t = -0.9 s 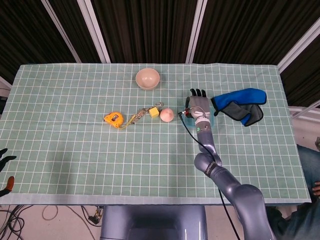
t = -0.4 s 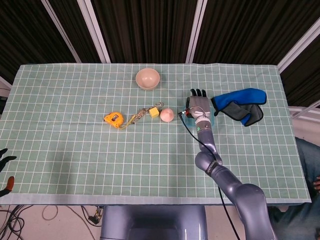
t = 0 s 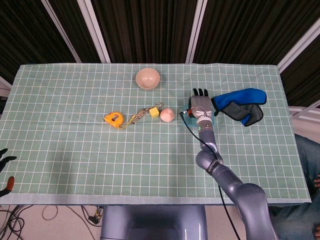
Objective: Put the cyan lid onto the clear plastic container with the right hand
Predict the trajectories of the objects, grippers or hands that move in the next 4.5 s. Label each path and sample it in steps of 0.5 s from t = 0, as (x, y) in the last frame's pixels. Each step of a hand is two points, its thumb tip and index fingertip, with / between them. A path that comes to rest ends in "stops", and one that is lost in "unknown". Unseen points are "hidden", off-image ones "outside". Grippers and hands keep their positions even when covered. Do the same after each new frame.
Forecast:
left robot hand: (11, 177)/(17, 157) (11, 177)/(17, 157) (11, 177)/(17, 157) (11, 177)/(17, 157) (11, 177)/(17, 157) (11, 177)/(17, 157) (11, 177)/(17, 157) (12, 176)/(17, 157) (13, 174)/(19, 154) (14, 173)/(21, 151)
right robot hand: (189, 112)/(194, 89) (191, 112)/(196, 89) (190, 113)/(195, 89) (190, 113)/(196, 90) (190, 113)/(195, 91) (190, 114)/(194, 90) (189, 115)/(191, 86) (194, 121)/(195, 88) (216, 145)/(221, 112) (239, 177)/(245, 144)

